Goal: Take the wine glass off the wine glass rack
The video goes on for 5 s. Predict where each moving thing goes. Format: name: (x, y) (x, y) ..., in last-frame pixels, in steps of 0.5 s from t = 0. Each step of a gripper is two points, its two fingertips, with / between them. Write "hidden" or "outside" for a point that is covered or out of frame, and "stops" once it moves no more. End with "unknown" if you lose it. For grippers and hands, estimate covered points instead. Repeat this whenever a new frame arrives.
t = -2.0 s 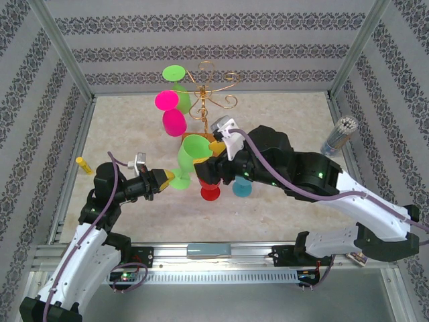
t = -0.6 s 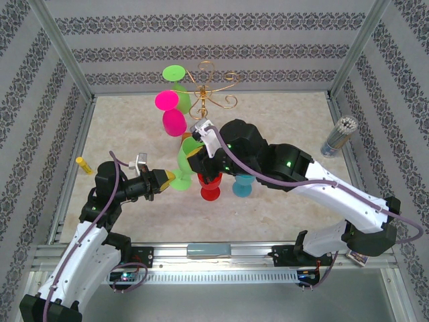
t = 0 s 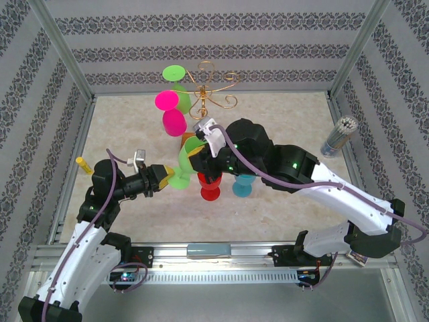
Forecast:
green plastic wine glass: (189, 160) (192, 162) (200, 168) (214, 184) (228, 198) (234, 204) stops
robot's left gripper: (173, 174)/(174, 171) (173, 175)/(174, 168) (168, 174)/(171, 166) (160, 169)/(166, 163) (154, 165)/(162, 160) (155, 165)/(163, 160) (155, 165)/(163, 160) (155, 165)/(163, 160) (155, 165)/(163, 160) (155, 165)/(164, 160) (152, 156)/(161, 151)
robot's right gripper: (188, 158)/(188, 158) (189, 159)/(190, 159) (200, 159)/(200, 159) (213, 183)/(213, 182) (225, 195)/(225, 195) (230, 200)/(230, 200) (224, 202)/(224, 202) (223, 204)/(223, 204) (222, 206)/(224, 204) (221, 204)/(229, 199) (216, 170)/(226, 165)

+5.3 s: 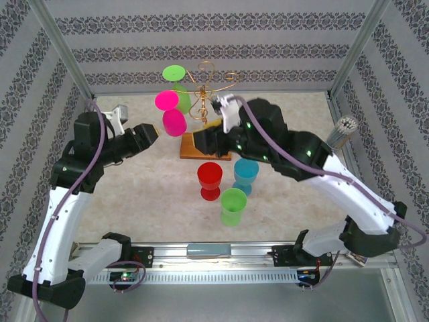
robot's left gripper: (148, 137)/(158, 132) (140, 122)/(149, 114) (139, 117)/(148, 108) (141, 112)/(148, 104) (141, 112)/(148, 104) (141, 113)/(148, 105) (140, 114)/(147, 106) stops
robot's right gripper: (193, 135)/(204, 129) (168, 100)/(178, 97) (173, 94)/(182, 93) (173, 97)/(182, 96) (173, 97)/(182, 96) (173, 96)/(182, 95) (173, 97)/(182, 96) stops

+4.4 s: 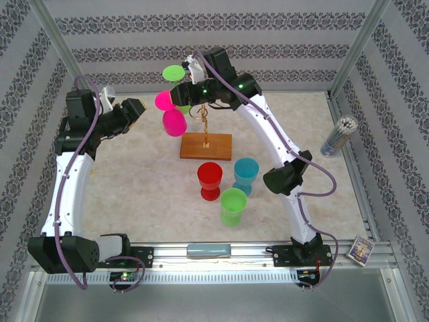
robot's left gripper: (138, 115)/(145, 107) (138, 115)/(145, 107) (137, 115)/(144, 107) (137, 116)/(144, 108) (137, 116)/(144, 107) (137, 116)/(144, 107) (136, 116)/(143, 107) (139, 111)/(145, 103) (147, 110)/(152, 102) (151, 103)/(156, 95) (156, 101)/(160, 95)

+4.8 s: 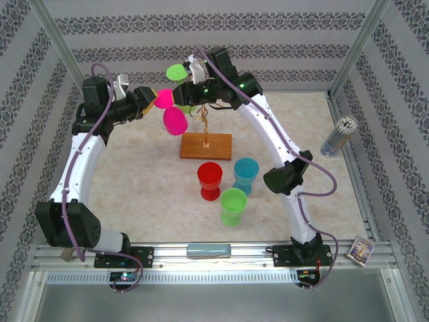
pink plastic wine glass: (171, 113) (172, 113) (172, 113) (167, 112) (165, 109) (167, 104) (171, 103) (174, 103) (175, 105) (176, 107) (177, 109)
robot's left gripper: (153, 102)/(158, 95) (158, 99)/(161, 96) (158, 99)/(160, 96) (159, 95)/(159, 95) (159, 91)/(159, 91) (160, 86)/(160, 86) (165, 85)/(165, 84) (170, 86)/(170, 86) (169, 89)/(169, 89) (170, 89)/(170, 89) (174, 89)/(174, 89)
robot's right gripper: (173, 99)/(179, 98) (173, 99)/(179, 98) (173, 99)/(179, 98) (172, 98)/(180, 98) (172, 96)/(181, 95) (172, 95)/(182, 94) (173, 95)/(182, 94) (174, 94)/(184, 93) (174, 94)/(184, 93) stops

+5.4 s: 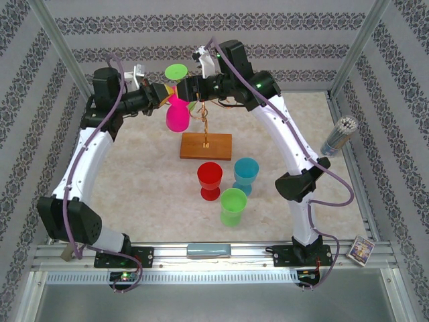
pink plastic wine glass: (178, 110) (167, 128) (152, 149) (137, 164) (130, 163) (131, 158) (141, 156) (151, 155) (154, 156) (157, 156) (158, 155)
robot's left gripper: (173, 92)/(173, 92) (165, 106)/(166, 106) (156, 140)/(156, 140) (149, 156)/(149, 156) (156, 170)/(156, 170) (155, 176)/(155, 176) (158, 183)/(158, 184) (157, 185)/(157, 185) (154, 183)/(154, 184) (157, 182)/(157, 182) (158, 182)/(158, 182)
robot's right gripper: (177, 92)/(187, 91) (177, 93)/(187, 91) (183, 119)/(193, 114) (196, 142)/(206, 137) (198, 146)/(208, 141) (215, 125)/(225, 120) (202, 128)/(211, 124) (174, 140)/(184, 132) (152, 144)/(162, 132) (145, 155)/(155, 143) (149, 151)/(153, 147)

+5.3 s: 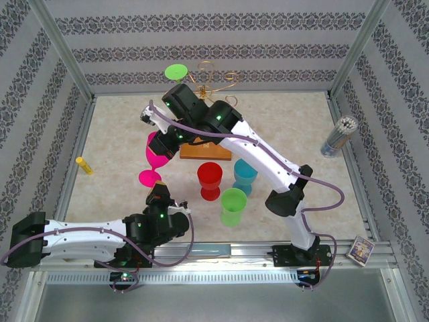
pink plastic wine glass: (158, 155) (158, 154) (161, 150) (164, 145) (166, 140) (168, 135) (190, 132) (203, 142) (201, 161) (199, 184) (202, 194)
robot's left gripper: (158, 181)/(158, 182) (161, 179)/(159, 182) (162, 178)/(159, 182) (162, 177)/(159, 182) (163, 176)/(160, 182) (163, 173)/(160, 181) (160, 171)/(159, 180) (151, 166)/(156, 176) (135, 158)/(146, 168) (127, 151)/(143, 158) (133, 153)/(150, 157)
robot's right gripper: (151, 149)/(152, 149) (151, 150)/(151, 150) (156, 146)/(156, 146) (168, 146)/(168, 145) (163, 136)/(163, 136) (159, 129)/(159, 129) (198, 133)/(198, 133) (209, 144)/(209, 144) (205, 161)/(206, 161) (201, 185)/(201, 184) (196, 200)/(197, 200)

